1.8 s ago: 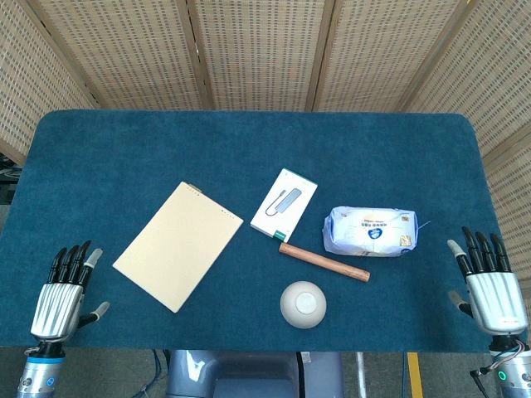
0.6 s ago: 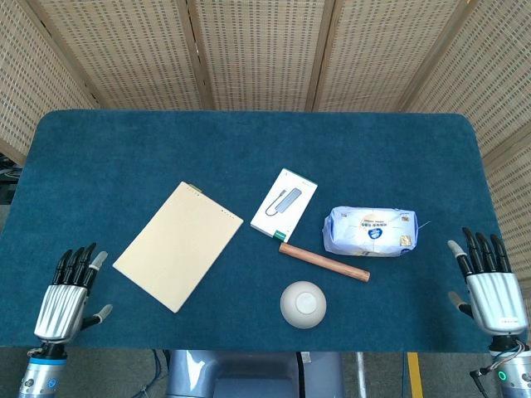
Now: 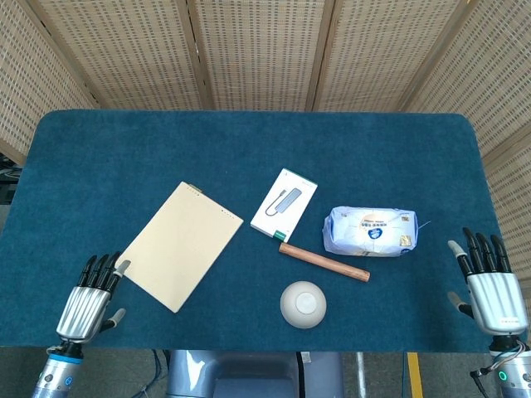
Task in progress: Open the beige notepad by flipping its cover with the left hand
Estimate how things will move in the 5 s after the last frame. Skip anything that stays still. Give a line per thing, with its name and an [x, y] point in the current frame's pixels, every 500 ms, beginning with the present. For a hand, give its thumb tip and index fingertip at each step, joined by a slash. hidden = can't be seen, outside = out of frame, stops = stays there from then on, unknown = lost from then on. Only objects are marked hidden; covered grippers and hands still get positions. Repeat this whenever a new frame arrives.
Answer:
beige notepad: [178, 246] [178, 246] [178, 246] [178, 246] [178, 246] [178, 246] [178, 246] [180, 245] [181, 243] [182, 240] [184, 236]
left robot hand: [124, 310]/[129, 262] [137, 300]/[148, 255] [142, 296]/[156, 252] [139, 295]/[155, 253] [142, 295]/[157, 252] [145, 293]/[159, 250] [147, 291]/[161, 250] [149, 288]/[162, 248] [151, 286]/[163, 247] [152, 283]/[162, 246] [153, 277]/[161, 246]

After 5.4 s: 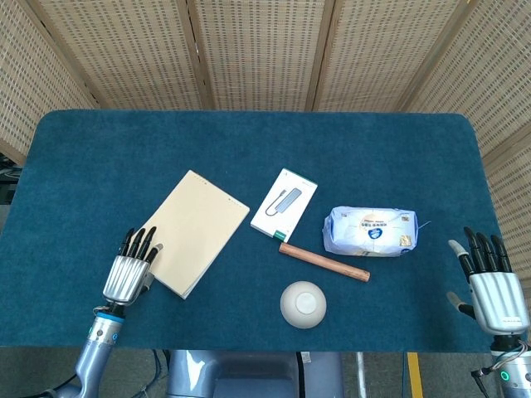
beige notepad: [185, 234] [186, 232] [186, 231] [186, 230] [183, 236] [179, 243] [173, 259] [166, 277] [161, 292] [159, 301] [159, 302]
left robot hand: [154, 272]/[161, 245] [155, 267]/[162, 241] [156, 264]/[164, 242] [157, 260]/[162, 243] [153, 263]/[157, 248] [149, 267]/[153, 254] [145, 286]/[150, 274] [138, 305]/[143, 292] [134, 322]/[138, 310] [132, 324]/[136, 313] [136, 287]/[141, 276]

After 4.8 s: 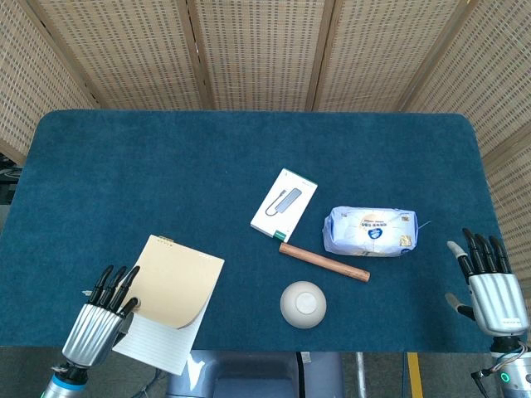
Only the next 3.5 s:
beige notepad: [159, 303] [158, 301] [160, 289] [163, 275] [169, 264] [178, 253] [180, 257] [180, 257]
left robot hand: [134, 312]/[138, 301] [140, 250]/[145, 240] [149, 220]/[154, 209] [157, 191]/[162, 180] [162, 179]/[166, 160] [163, 181]/[167, 140] [158, 214]/[163, 172] [126, 298]/[128, 249]

